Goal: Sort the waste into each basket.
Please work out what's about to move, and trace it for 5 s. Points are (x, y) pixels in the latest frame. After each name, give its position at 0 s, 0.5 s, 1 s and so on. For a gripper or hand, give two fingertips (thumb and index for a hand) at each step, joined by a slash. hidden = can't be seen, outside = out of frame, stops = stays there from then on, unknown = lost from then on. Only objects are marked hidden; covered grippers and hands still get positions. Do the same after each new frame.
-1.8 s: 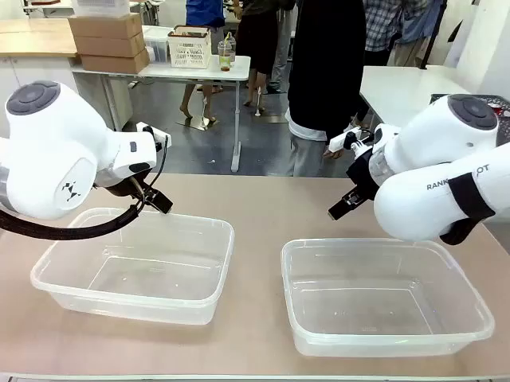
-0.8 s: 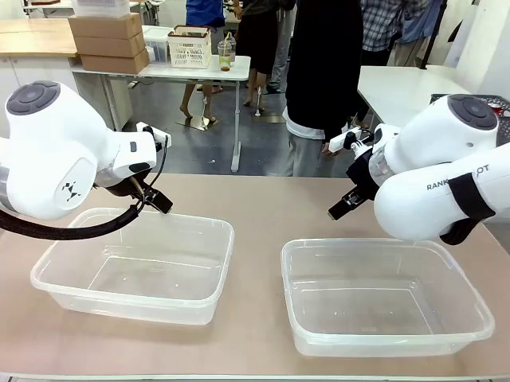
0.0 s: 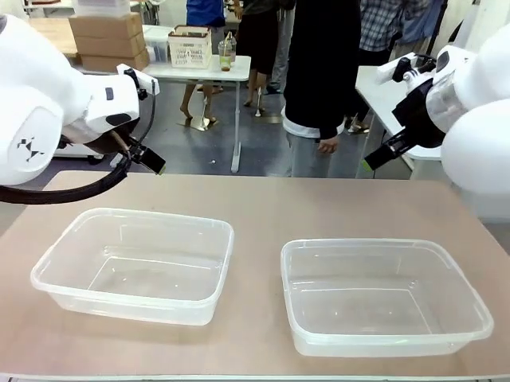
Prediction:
dark gray perforated basket: hidden hidden (457, 135) (424, 177) (419, 197) hidden hidden hidden (422, 199) (422, 199) (429, 200)
crushed red soda can: hidden hidden (469, 137) (427, 180) (416, 199) hidden hidden hidden hidden hidden hidden
clear plastic cup: hidden hidden hidden (440, 178) (442, 190) hidden hidden hidden hidden hidden hidden
hand on the left: outside outside (259, 153)/(254, 157) (248, 150)/(244, 155) (263, 165)/(259, 171) outside outside outside outside outside outside
hand on the right: (320, 149)/(327, 153) (389, 119)/(396, 121) (426, 107)/(437, 105) outside outside (430, 153)/(440, 158) (414, 158)/(424, 163) (394, 164)/(405, 169) (378, 169)/(390, 174) outside outside
robot's left gripper: (160, 170)/(130, 151) (115, 139)/(96, 143) (90, 137)/(79, 149) (106, 164)/(89, 164) (32, 241)/(17, 215) (56, 236)/(36, 214) (74, 246)/(44, 231) (84, 250)/(52, 236) (77, 262)/(67, 259) (74, 251)/(72, 251) (77, 243)/(74, 242)
robot's right gripper: (398, 146)/(366, 165) (472, 144)/(456, 125) (492, 150)/(481, 122) (403, 175)/(387, 154) (278, 241)/(239, 254) (259, 265)/(211, 277) (258, 272)/(209, 280) (256, 275)/(208, 275) (230, 287)/(227, 287) (227, 287)/(223, 286) (228, 282)/(226, 282)

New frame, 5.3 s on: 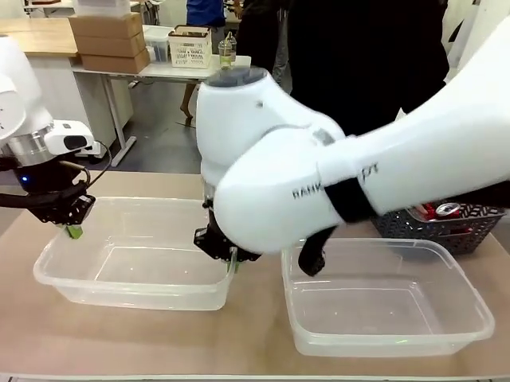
clear plastic bin: (137, 253) (155, 229) (174, 205) (200, 197) (232, 201) (265, 205) stops
dark gray perforated basket: (434, 201) (429, 200) (424, 199) stops
crushed black soda can: hidden hidden hidden hidden hidden hidden hidden hidden (267, 145) (261, 223) (261, 223)
crushed red soda can: (438, 207) (434, 205) (430, 203) (424, 196) (415, 186) (407, 177) (405, 174) hidden hidden (385, 121) (308, 128)
crushed red soda can: (448, 224) (442, 221) (437, 218) (430, 214) (423, 210) (415, 206) (416, 209) (418, 213) stops
large clear plastic bottle: (406, 203) (400, 200) (393, 196) stops
hand on the left: outside outside (422, 187)/(426, 202) (417, 184)/(420, 199) (409, 180)/(410, 194) (401, 175)/(401, 189) outside outside (299, 94)/(284, 120) (324, 105)/(321, 123) (310, 121)/(299, 137)
hand on the right: outside outside (422, 185)/(432, 192) (419, 180)/(428, 191) (414, 173)/(422, 190) (410, 166)/(416, 189) (414, 169)/(420, 193) outside (401, 150)/(407, 160) (407, 134)/(416, 143) outside
robot's left gripper: (76, 235)/(73, 235) (76, 167)/(73, 167) (81, 188)/(78, 189) (144, 175)/(141, 175) (183, 189)/(180, 189) (176, 184)/(173, 184) stops
robot's right gripper: (235, 269)/(232, 269) (265, 222)/(262, 222) (266, 222)/(263, 222) (331, 209)/(328, 209) (361, 230)/(358, 230) (356, 223)/(354, 223) stops

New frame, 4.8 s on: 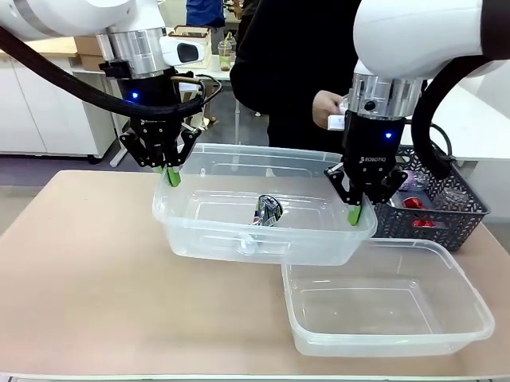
clear plastic bin: (265, 205) (265, 205) (265, 205) (265, 205) (265, 205) (265, 205) (266, 198) (268, 174) (263, 180) stops
crushed black soda can: (261, 223) (261, 223) (274, 225) (287, 227) (300, 230) (307, 236) (308, 232) (305, 206) (299, 209) stops
crushed red soda can: (349, 105) (246, 162) (240, 182) (234, 202) (228, 219) (227, 222) (230, 217) (236, 194) (237, 199) (239, 198) (241, 197)
crushed red soda can: (418, 213) (418, 213) (365, 210) (312, 208) (272, 208) (281, 216) (283, 211) (284, 185) stops
clear plastic cup: (449, 201) (449, 201) (445, 197) (441, 194) (437, 192) stops
hand on the left: (344, 101)/(343, 119) (260, 151)/(234, 163) (269, 136)/(248, 150) (279, 122)/(261, 136) (280, 114)/(266, 129) (245, 134)/(239, 147) (220, 140)/(220, 161) (209, 132)/(226, 161) (210, 140)/(229, 169) stops
hand on the right: outside (406, 198)/(426, 205) (414, 176)/(428, 182) (421, 153)/(431, 159) (426, 135)/(433, 141) outside (333, 136)/(322, 165) (327, 126)/(310, 167) (321, 143)/(303, 175) (322, 140)/(304, 174) (323, 137)/(305, 173)
robot's left gripper: (176, 185)/(173, 185) (176, 185)/(173, 185) (176, 185)/(173, 185) (176, 185)/(173, 185) (176, 185)/(173, 185) (176, 185)/(173, 185) (176, 185)/(173, 185) (195, 157)/(193, 157) (194, 169)/(191, 169) (195, 166)/(193, 166) (201, 164)/(185, 165)
robot's right gripper: (356, 224)/(354, 224) (356, 224)/(354, 224) (356, 224)/(354, 224) (356, 224)/(354, 224) (356, 224)/(354, 224) (356, 224)/(354, 224) (356, 222)/(354, 222) (345, 185)/(343, 185) (333, 194)/(331, 194) (336, 193)/(334, 193) (344, 189)/(329, 188)

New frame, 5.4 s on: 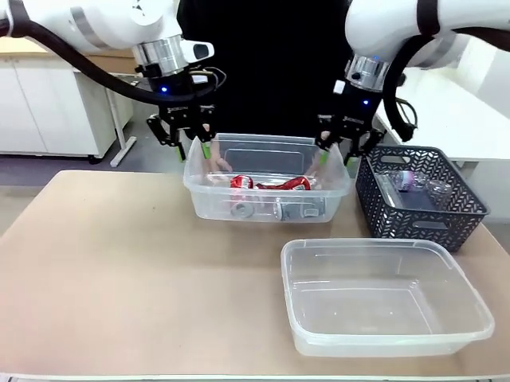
clear plastic bin: (267, 178) (264, 176) (261, 173) (255, 169) (250, 165) (140, 162) (80, 185) (72, 191) stops
crushed black soda can: (301, 206) (297, 203) (294, 200) hidden hidden hidden (51, 213) stops
crushed red soda can: (242, 196) (239, 193) (237, 190) (232, 184) (228, 178) (135, 168) (87, 192) (81, 199) stops
crushed red soda can: (283, 187) (278, 183) (275, 180) hidden hidden (127, 165) (91, 184) (81, 189) stops
hand on the left: (214, 138)/(231, 169) (208, 129)/(228, 168) (206, 127)/(226, 166) (197, 127)/(209, 159) (188, 126)/(193, 152) (151, 133)/(142, 152) outside outside (319, 122)/(313, 134) (410, 168)/(407, 183) (428, 184)/(425, 202)
hand on the right: (324, 135)/(306, 173) (320, 133)/(303, 170) (316, 130)/(300, 168) (315, 130)/(300, 167) (313, 131)/(301, 166) (251, 133)/(241, 159) (301, 163)/(303, 173) (315, 172)/(321, 177) (376, 139)/(387, 139) (410, 158)/(420, 166) (409, 165)/(420, 175)
robot's left gripper: (207, 158)/(186, 160) (202, 137)/(163, 143) (202, 138)/(163, 144) (212, 134)/(172, 142) (313, 227)/(259, 223) (315, 226)/(261, 222) (309, 263)/(259, 263) (308, 273)/(258, 272) (305, 296)/(258, 294) (304, 297)/(274, 295) (306, 298)/(286, 297)
robot's right gripper: (342, 171)/(322, 166) (347, 152)/(313, 138) (347, 154)/(313, 139) (355, 152)/(322, 137) (495, 180)/(451, 168) (500, 188)/(454, 179) outside/(490, 265) (506, 258)/(462, 268) (482, 280)/(438, 286) (459, 289)/(447, 291) (456, 286)/(454, 286)

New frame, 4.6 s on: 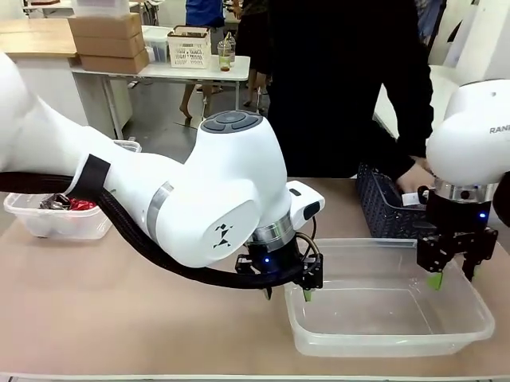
clear plastic bin: (386, 297) (389, 295) (397, 298) (375, 282) (344, 263) (315, 245) (290, 219) (263, 211) stops
small water bottle with pink label: hidden hidden (408, 195) (406, 195) (404, 195) hidden hidden (400, 192) (400, 193) (397, 192) (394, 190)
hand on the left: (433, 179)/(430, 196) (426, 185)/(424, 203) (425, 183)/(421, 199) (434, 188)/(426, 202) (440, 191)/(430, 205) outside (418, 184)/(420, 197) (393, 180)/(386, 186) (400, 178)/(390, 180) (381, 145)/(375, 152) (362, 112)/(360, 124)
hand on the right: (414, 165)/(425, 176) (407, 165)/(419, 175) (406, 163)/(418, 175) (408, 155)/(420, 168) (419, 159)/(429, 177) (430, 168)/(437, 189) (410, 157)/(422, 173) (411, 186)/(437, 202) (419, 182)/(433, 196) (407, 154)/(419, 168) (395, 127)/(404, 139)
robot's left gripper: (294, 299)/(288, 298) (304, 298)/(289, 297) (298, 299)/(294, 299) (285, 290)/(280, 289) (222, 249)/(218, 250) (217, 253)/(212, 254) (198, 217)/(193, 218) (180, 208)/(176, 208) stops
robot's right gripper: (457, 287)/(447, 289) (458, 285)/(454, 286) (473, 288)/(471, 289) (500, 299)/(497, 300) (419, 243)/(416, 243) (406, 236)/(403, 236) (355, 195)/(352, 195) (332, 205)/(330, 205) (335, 202)/(333, 202) stops

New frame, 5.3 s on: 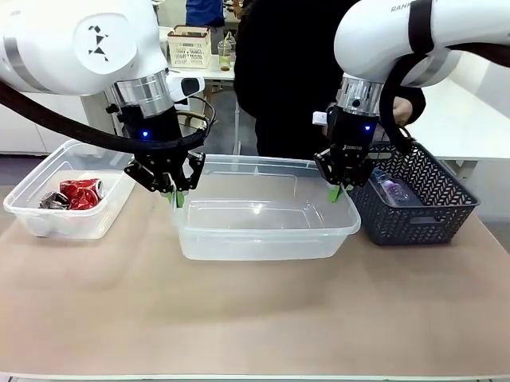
clear plastic cup: hidden (275, 138) (307, 212) (312, 216) (312, 216) (312, 216) (313, 216) (314, 218) (315, 220) stops
small water bottle with pink label: (392, 189) (394, 178) (368, 135) (281, 107) (277, 197) (281, 218) stops
large clear plastic bottle: (382, 193) (382, 193) (382, 193) (382, 193) (386, 176) (333, 136) (277, 107) (269, 142) (261, 177) (255, 205) (255, 205)
hand on the left: (351, 92)/(351, 107) (285, 116)/(267, 154) (311, 142)/(292, 171) (284, 88)/(265, 121) (286, 155)/(268, 184) (288, 132)/(273, 151) (281, 95)/(268, 107) (260, 107)/(256, 123) (240, 118)/(243, 138) (222, 127)/(233, 152) (214, 128)/(228, 157)
hand on the right: (387, 110)/(395, 123) (384, 168)/(410, 181) (361, 125)/(381, 140) (355, 129)/(374, 152) (378, 152)/(388, 175) (335, 120)/(340, 140) (290, 91)/(295, 106) (292, 99)/(295, 111) (294, 107)/(294, 116) (299, 117)/(294, 129) (317, 139)/(296, 175)

